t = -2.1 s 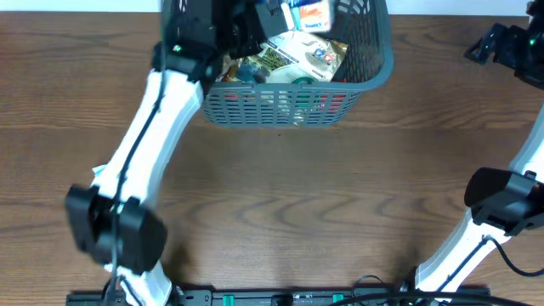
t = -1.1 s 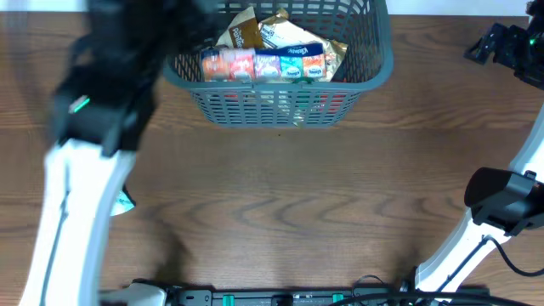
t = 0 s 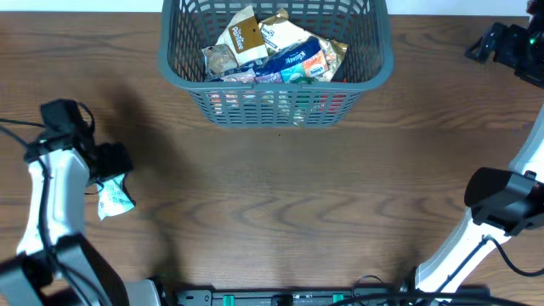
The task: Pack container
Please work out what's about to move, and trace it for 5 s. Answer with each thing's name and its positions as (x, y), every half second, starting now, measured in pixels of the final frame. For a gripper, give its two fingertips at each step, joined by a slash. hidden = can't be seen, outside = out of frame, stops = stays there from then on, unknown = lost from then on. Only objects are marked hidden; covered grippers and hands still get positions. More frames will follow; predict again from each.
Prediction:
small teal packet: (112, 189) (115, 188) (120, 171) (115, 108) (178, 76) (241, 44) (244, 43) (219, 49) (205, 59) stops
robot's left gripper: (80, 182)/(122, 165) (100, 192)/(138, 178) (124, 185)/(126, 184) (110, 71)/(113, 72) outside (244, 17)/(245, 20) (234, 8)/(247, 49) (121, 14)/(174, 39) (119, 97)/(170, 115) (140, 140)/(186, 157) (129, 158)/(178, 165)
robot's right gripper: (476, 55)/(521, 74) (476, 56)/(520, 75) (476, 57)/(520, 75) (475, 57)/(520, 76) (475, 57)/(520, 76) (475, 57)/(520, 76) (476, 52)/(521, 69) (413, 6)/(463, 3) (416, 43)/(469, 45) (404, 103)/(457, 105) (356, 166)/(402, 154)

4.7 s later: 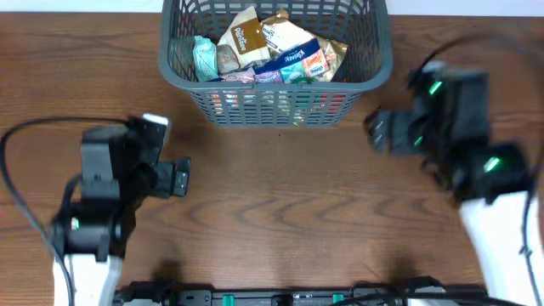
robot's left gripper: (140, 148)/(187, 160) (127, 158)/(177, 164) (129, 159)/(177, 165) (130, 159)/(178, 165) (130, 159)/(178, 165) (130, 159)/(178, 165) (130, 159)/(178, 165) (129, 161)/(177, 167) (133, 181)/(182, 186) (125, 164)/(174, 162) (136, 172)/(182, 172)
robot's right gripper: (371, 123)/(420, 118) (360, 179)/(406, 168) (360, 181)/(406, 169) (388, 189)/(438, 186) (390, 165)/(437, 166) (379, 171)/(424, 169) stops

